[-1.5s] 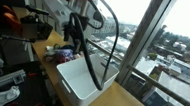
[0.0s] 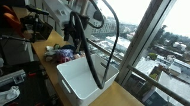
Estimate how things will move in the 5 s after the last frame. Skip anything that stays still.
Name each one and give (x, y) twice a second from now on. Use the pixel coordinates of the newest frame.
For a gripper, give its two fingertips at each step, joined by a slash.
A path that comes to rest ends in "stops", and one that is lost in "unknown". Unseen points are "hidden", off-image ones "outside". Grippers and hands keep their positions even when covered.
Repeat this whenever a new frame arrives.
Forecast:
dark blue garment: (68, 49) (68, 49) (68, 49) (68, 49) (68, 49) (69, 49) (74, 46) (88, 44) (104, 37) (109, 35) (102, 47)
gripper: (75, 54)/(66, 42) (75, 49)/(66, 41) (72, 41)/(63, 36) (71, 44)/(62, 42) (72, 49)/(64, 47) (72, 48)/(69, 47) (76, 41)/(75, 40) (93, 33)/(92, 33) (116, 18)/(115, 18) outside (114, 16)/(113, 16)

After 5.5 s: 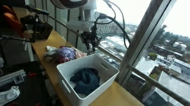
purple checkered garment: (66, 54) (66, 54) (66, 54) (66, 54) (66, 55) (71, 51) (76, 47) (89, 38) (103, 29) (112, 33) (112, 50)
white cloth: (53, 52) (53, 52) (53, 52) (53, 52) (53, 52) (55, 52) (56, 53) stops
gripper: (94, 51)/(89, 50) (84, 48)/(74, 45) (71, 47)/(63, 44) (69, 52)/(61, 49) (68, 55)/(64, 53) (72, 50)/(71, 50) (83, 39)/(82, 38) (98, 17)/(97, 17) outside outside (123, 25)/(122, 25)

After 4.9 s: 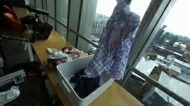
purple checkered garment: (114, 46) (105, 61) (99, 71) (96, 72) (94, 76) (93, 78) stops
gripper: (128, 13)/(126, 13) (114, 46)/(113, 45) (105, 57)/(104, 57) (101, 60)/(100, 60) (102, 61)/(96, 58) (99, 49)/(89, 46) (81, 51)/(73, 47) (73, 56)/(66, 52) (70, 58)/(64, 55) (67, 58)/(66, 57) (67, 56)/(67, 56)

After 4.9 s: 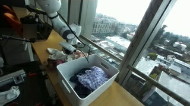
white cloth: (58, 54) (64, 52) (72, 48) (83, 38) (95, 33) (96, 43) (89, 56) (84, 63) (83, 64) stops
gripper: (67, 57)/(67, 56) (70, 51)/(70, 51) (77, 38)/(76, 38) (87, 23)/(87, 23) (102, 11)/(102, 11) (103, 25)/(103, 25) (95, 45)/(95, 44) (93, 52)/(90, 50) (90, 46)/(81, 42) (76, 48)/(68, 44) (72, 55)/(65, 51)

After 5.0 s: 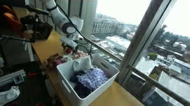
white knit hat with cords: (69, 58) (69, 59) (68, 59) (68, 59) (71, 54) (75, 46) (80, 38) (89, 33) (102, 27) (104, 33) (98, 48)
pink garment: (61, 62) (61, 62) (60, 62) (60, 62) (64, 59) (69, 55) (75, 50) (82, 46) (96, 45) (97, 52) (89, 63)
gripper: (72, 55)/(65, 51) (71, 59)/(63, 55) (68, 62)/(63, 60) (67, 62)/(66, 62) (67, 57)/(66, 57) (71, 46)/(70, 46) (80, 31)/(79, 31) (90, 24)/(89, 23) (106, 11)/(105, 11) (109, 13)/(108, 13) (101, 38)/(100, 38)

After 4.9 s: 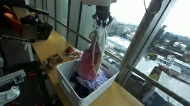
white knit hat with cords: (99, 46) (96, 54) (93, 63) (90, 70) (87, 73) (87, 72) (87, 70) stops
pink garment: (89, 61) (86, 67) (83, 72) (83, 75) (81, 78) stops
gripper: (103, 32)/(102, 32) (97, 49)/(95, 48) (92, 55)/(91, 54) (86, 67)/(85, 67) (84, 75)/(82, 73) (90, 66)/(83, 62) (85, 47)/(76, 44) (67, 49)/(58, 46) (61, 58)/(53, 54) (60, 62)/(51, 58) (59, 65)/(53, 61)

